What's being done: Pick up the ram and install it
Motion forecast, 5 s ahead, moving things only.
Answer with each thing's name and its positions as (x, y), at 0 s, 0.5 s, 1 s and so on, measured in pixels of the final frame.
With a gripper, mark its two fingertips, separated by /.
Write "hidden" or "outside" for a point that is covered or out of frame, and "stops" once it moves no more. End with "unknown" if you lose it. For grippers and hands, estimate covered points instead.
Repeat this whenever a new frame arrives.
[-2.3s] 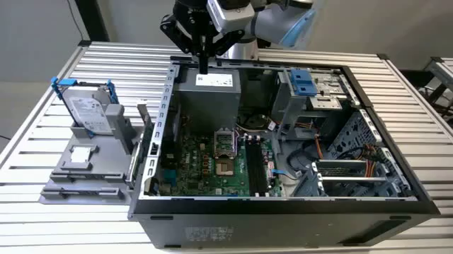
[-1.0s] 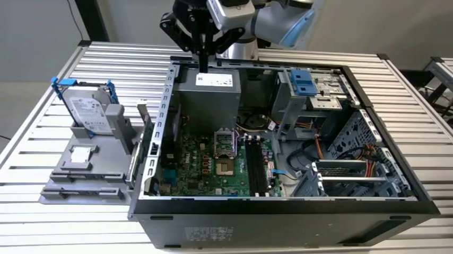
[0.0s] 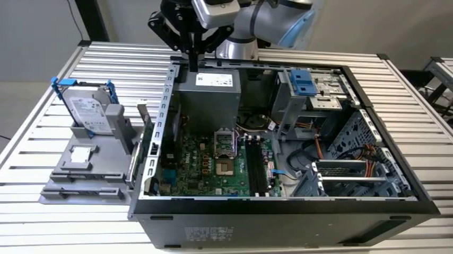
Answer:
gripper: (196, 68)/(196, 68) (185, 68)/(185, 68) (176, 68)/(176, 68) (168, 67)/(168, 67) (159, 67)/(159, 67) (150, 67)/(150, 67) (138, 66)/(138, 66) (125, 66)/(125, 66) (114, 65)/(114, 65) (102, 65)/(102, 65) (96, 65)/(96, 65)

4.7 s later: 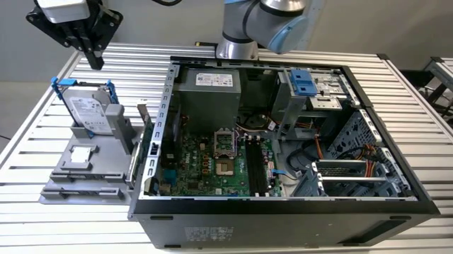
gripper: (99, 65)/(99, 65) (95, 65)/(95, 65) (89, 64)/(89, 64) (81, 64)/(81, 64) (76, 64)/(76, 64) (73, 67)/(73, 67) (71, 70)/(71, 70) (68, 74)/(68, 74) (64, 78)/(64, 78) (61, 81)/(61, 81) (57, 85)/(57, 85)

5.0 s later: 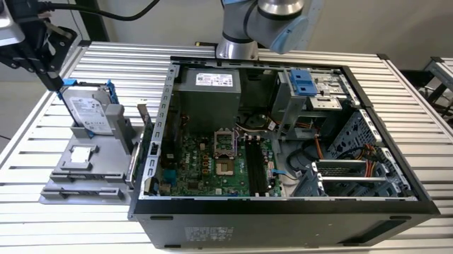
gripper: (57, 85)/(57, 85) (54, 90)/(54, 90) (50, 95)/(50, 95) (46, 101)/(46, 101) (42, 108)/(42, 108) (39, 114)/(39, 114) stops

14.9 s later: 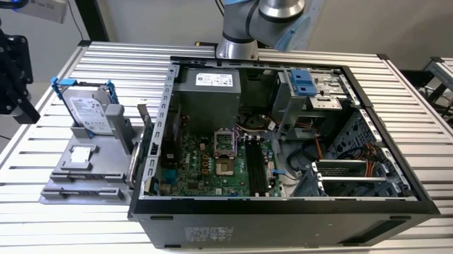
gripper: (30, 118)/(30, 118) (30, 118)/(30, 118) (30, 118)/(30, 118) (32, 110)/(25, 124) (36, 90)/(11, 137) (36, 90)/(11, 137) (38, 89)/(12, 137) (40, 91)/(14, 139) (40, 92)/(14, 139) (42, 94)/(17, 142) (45, 97)/(20, 145)

